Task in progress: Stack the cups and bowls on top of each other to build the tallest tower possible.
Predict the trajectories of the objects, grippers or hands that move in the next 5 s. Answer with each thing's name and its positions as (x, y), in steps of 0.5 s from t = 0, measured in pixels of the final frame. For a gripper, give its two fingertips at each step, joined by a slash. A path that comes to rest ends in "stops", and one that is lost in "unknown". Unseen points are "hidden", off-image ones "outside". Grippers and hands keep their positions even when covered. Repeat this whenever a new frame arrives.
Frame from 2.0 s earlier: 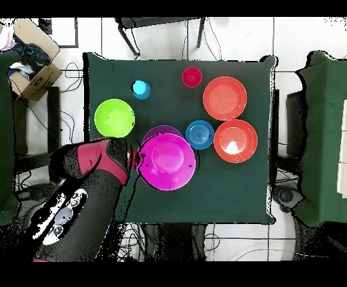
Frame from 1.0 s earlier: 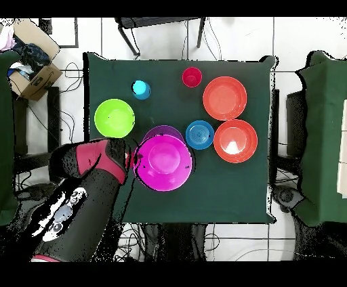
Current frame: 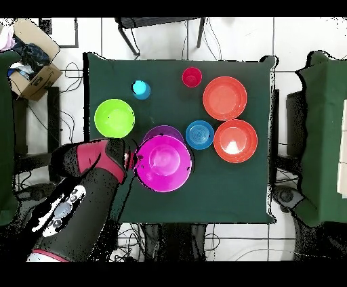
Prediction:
magenta bowl: (163, 164) (163, 163) (163, 163) (165, 164) (164, 170) (151, 176) (148, 176) (150, 175) (166, 159) (176, 147) (176, 147)
gripper: (142, 154)/(142, 154) (142, 154)/(142, 154) (142, 154)/(142, 154) (139, 152)/(145, 154) (137, 151)/(146, 154) (137, 151)/(146, 154) (137, 151)/(146, 153) (141, 149)/(150, 153) (150, 145)/(154, 147) (155, 141)/(155, 141) (154, 140)/(154, 140)

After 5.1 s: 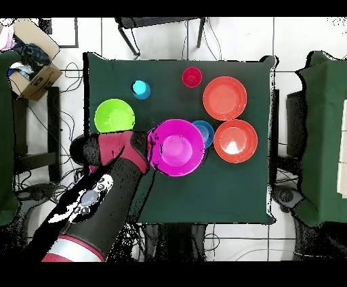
magenta bowl: (176, 147) (173, 153) (172, 152) (168, 157) (168, 156) (168, 157) (169, 159) (172, 159) stops

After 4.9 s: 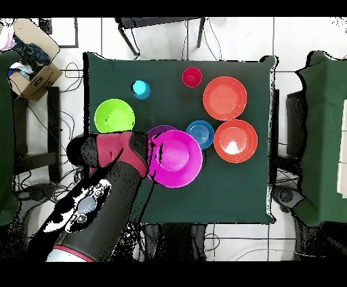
gripper: (155, 142)/(155, 142) (156, 143)/(156, 143) (158, 146)/(158, 146) (158, 146)/(158, 146) (158, 146)/(158, 146) (154, 146)/(154, 146) (154, 146)/(154, 146) (154, 146)/(154, 146) (154, 146)/(154, 146) (154, 146)/(154, 146) (150, 145)/(159, 149)

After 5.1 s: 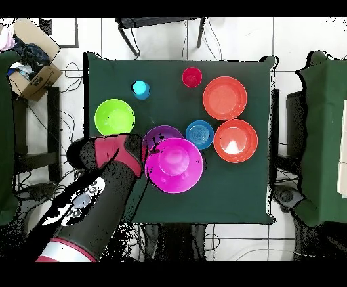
magenta bowl: (174, 165) (158, 174) (156, 173) (157, 173) (165, 172) (181, 165) (187, 155) (185, 158) (183, 158) (180, 158) (178, 158)
gripper: (150, 145)/(159, 148) (151, 146)/(159, 150) (151, 147)/(159, 150) (152, 146)/(161, 150) (159, 146)/(168, 149) (170, 144)/(170, 144) (170, 143)/(170, 143) (170, 143)/(170, 143) (168, 143)/(168, 143) (163, 143)/(163, 143) (162, 144)/(162, 144)

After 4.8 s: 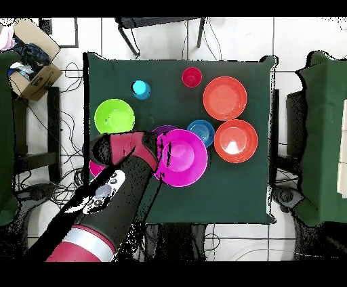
magenta bowl: (178, 158) (177, 159) (177, 160) (176, 163) (175, 164) (175, 165) (177, 165) (179, 165) (179, 164) stops
gripper: (162, 144)/(162, 144) (162, 144)/(162, 144) (161, 146)/(161, 146) (161, 148)/(161, 148) (158, 150)/(158, 150) (158, 149)/(158, 149) (160, 150)/(160, 150) (162, 150)/(162, 150) (163, 149)/(163, 149) (163, 145)/(163, 145) (164, 146)/(164, 146)

